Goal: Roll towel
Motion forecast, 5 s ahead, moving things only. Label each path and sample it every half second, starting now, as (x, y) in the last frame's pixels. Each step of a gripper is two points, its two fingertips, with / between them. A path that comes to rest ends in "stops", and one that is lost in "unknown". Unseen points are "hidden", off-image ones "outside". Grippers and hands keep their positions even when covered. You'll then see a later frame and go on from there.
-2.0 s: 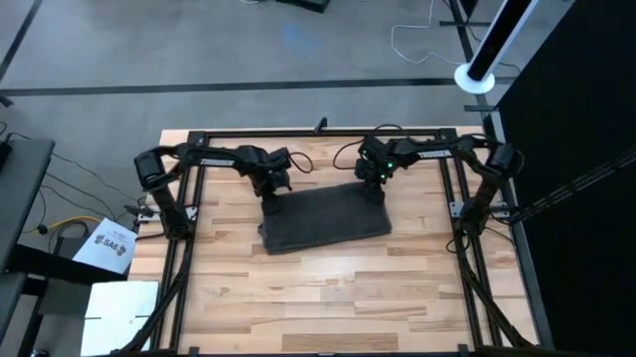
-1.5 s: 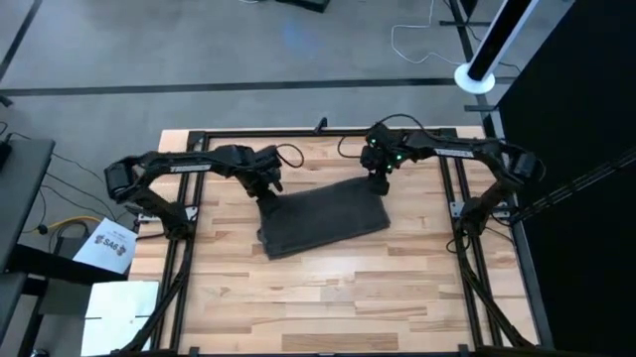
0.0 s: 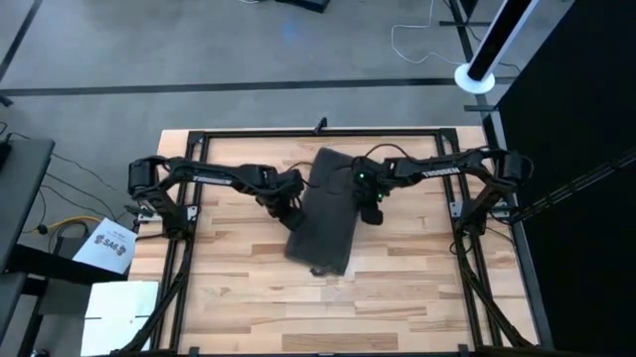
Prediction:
dark gray towel: (325, 211) (336, 205) (336, 205) (337, 205) (347, 203) (343, 208) (339, 212) (335, 214) (328, 214) (320, 214) (313, 215)
robot's left gripper: (290, 219)/(293, 221) (322, 244)/(325, 245) (313, 187)/(315, 190) (294, 168)/(296, 170) (306, 168)/(306, 168) (289, 187)/(289, 187) (289, 205)/(289, 205) (286, 208)/(286, 208) (280, 204)/(280, 204) (275, 215)/(275, 215) (279, 222)/(279, 222)
robot's right gripper: (355, 210)/(355, 204) (355, 176)/(355, 170) (354, 238)/(353, 233) (370, 241)/(369, 235) (365, 227)/(366, 221) (368, 248)/(369, 242) (351, 231)/(352, 226) (320, 234)/(320, 234) (329, 235)/(329, 235) (337, 257)/(337, 257) (350, 243)/(350, 243)

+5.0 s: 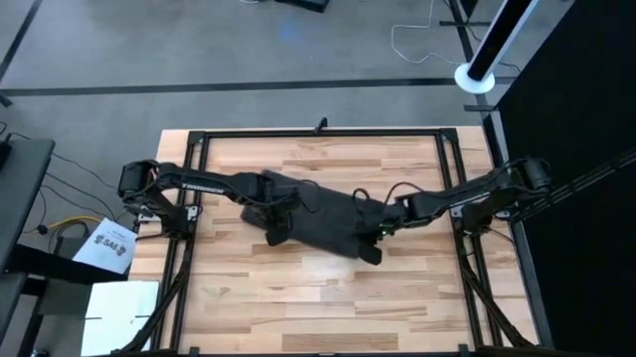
dark gray towel: (313, 215) (319, 216) (325, 217) (331, 217) (333, 218) (335, 218) (337, 218) (341, 219) (343, 219) (348, 233) (348, 239)
robot's left gripper: (279, 222)/(279, 222) (248, 225)/(248, 225) (265, 236)/(265, 236) (269, 245)/(268, 248) (275, 236)/(271, 248) (271, 239)/(271, 240) (268, 244)/(268, 244) (284, 242)/(282, 251) (281, 233)/(281, 241) (278, 239)/(278, 239) (279, 246)/(279, 246)
robot's right gripper: (350, 243)/(350, 243) (342, 249)/(342, 249) (373, 238)/(373, 238) (398, 256)/(396, 252) (382, 260)/(378, 248) (378, 249)/(377, 244) (391, 258)/(391, 258) (391, 254)/(391, 253) (391, 253)/(391, 253) (393, 266)/(393, 266) (399, 277)/(399, 277)

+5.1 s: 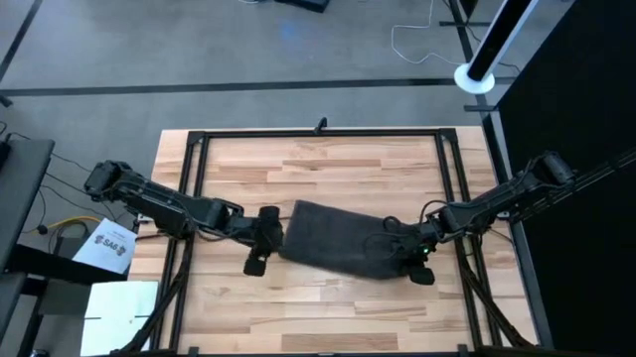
dark gray towel: (348, 240) (348, 240) (350, 239) (338, 250) (335, 252) (334, 251) (333, 251) (331, 251) (331, 251) (330, 252) (325, 259)
robot's left gripper: (282, 246)/(282, 249) (290, 249)/(286, 266) (291, 249)/(291, 251) (271, 265)/(271, 267) (269, 269)/(269, 270) (271, 268)/(271, 269) (273, 269)/(273, 270) (273, 268)/(273, 268) (271, 271)/(272, 272) (271, 271)/(272, 272) (262, 272)/(261, 278)
robot's right gripper: (399, 276)/(399, 275) (400, 274)/(400, 274) (401, 274)/(401, 273) (394, 281)/(394, 281) (398, 280)/(398, 280) (396, 272)/(396, 272) (400, 277)/(398, 273) (378, 288)/(370, 273) (331, 294)/(329, 276) (325, 282)/(326, 271) (319, 284)/(319, 284)

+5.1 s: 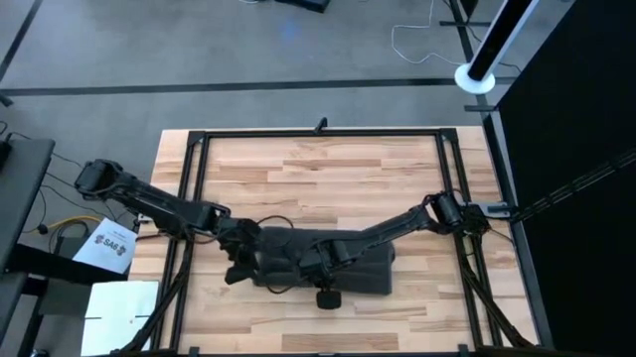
dark gray towel: (324, 261) (322, 261) (320, 260) (320, 259) (320, 259) (318, 259) (318, 259) (315, 263) (311, 261) (305, 258) (304, 258)
robot's left gripper: (259, 271)/(258, 278) (259, 265)/(255, 274) (276, 273)/(271, 284) (289, 284)/(289, 286) (294, 264)/(294, 267) (294, 258)/(293, 277) (295, 265)/(294, 277) (296, 289)/(296, 291) (288, 287)/(288, 288) (287, 281)/(287, 282) (288, 280)/(288, 281)
robot's right gripper: (319, 285)/(319, 284) (313, 284)/(313, 284) (316, 276)/(316, 276) (312, 270)/(312, 270) (313, 275)/(313, 275) (311, 273)/(311, 272) (310, 272)/(310, 272) (313, 280)/(312, 279) (310, 269)/(310, 269) (315, 263)/(313, 261) (342, 258)/(333, 252)

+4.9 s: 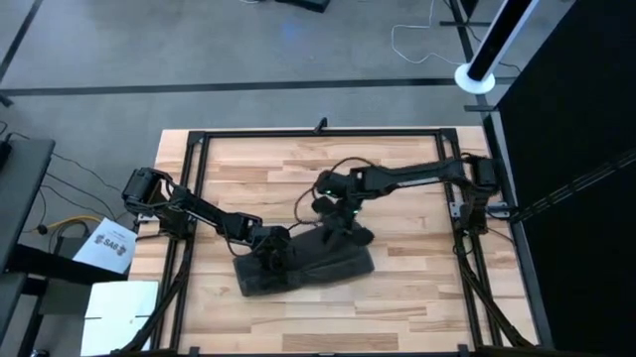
dark gray towel: (304, 258) (303, 257) (303, 256) (304, 254) (305, 253) (296, 255) (291, 259) (293, 256) stops
robot's left gripper: (287, 281)/(287, 281) (287, 281)/(287, 282) (290, 280)/(290, 281) (292, 277)/(292, 278) (292, 277)/(292, 277) (271, 278)/(271, 279) (263, 276)/(263, 277) (262, 274)/(262, 275) (264, 274)/(264, 275) (269, 275)/(269, 276) (279, 277)/(279, 277)
robot's right gripper: (332, 254)/(323, 247) (343, 285)/(333, 278) (332, 292)/(326, 278) (320, 287)/(314, 271) (318, 274)/(317, 272) (309, 277)/(309, 276) (303, 276)/(303, 276) (301, 265)/(301, 265) (304, 267)/(303, 264) (316, 258)/(309, 251) (328, 277)/(324, 272)

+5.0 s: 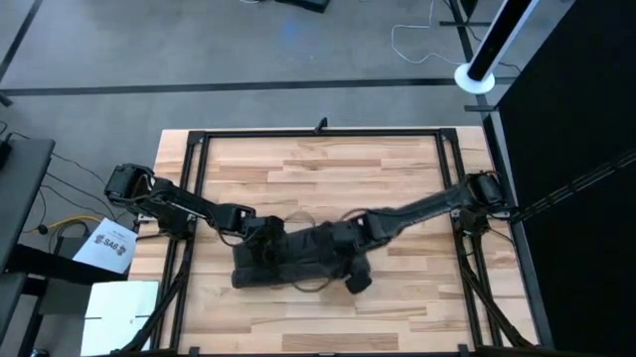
dark gray towel: (296, 255) (297, 249) (299, 242) (302, 238) (300, 240) (297, 244) (301, 251) (301, 250) (295, 249) (294, 252) (296, 258)
robot's left gripper: (279, 277)/(279, 277) (283, 269)/(283, 270) (286, 260)/(286, 260) (288, 257)/(288, 257) (287, 255)/(287, 255) (287, 255)/(287, 255) (267, 271)/(267, 272) (243, 218)/(243, 218) (268, 242)/(270, 245) (265, 266)/(270, 276) (278, 291)/(284, 299)
robot's right gripper: (328, 277)/(324, 272) (317, 276)/(315, 272) (308, 275)/(300, 256) (303, 264)/(297, 244) (303, 262)/(296, 243) (305, 267)/(298, 255) (314, 265)/(313, 264) (312, 255)/(311, 253) (304, 254)/(303, 252) stops

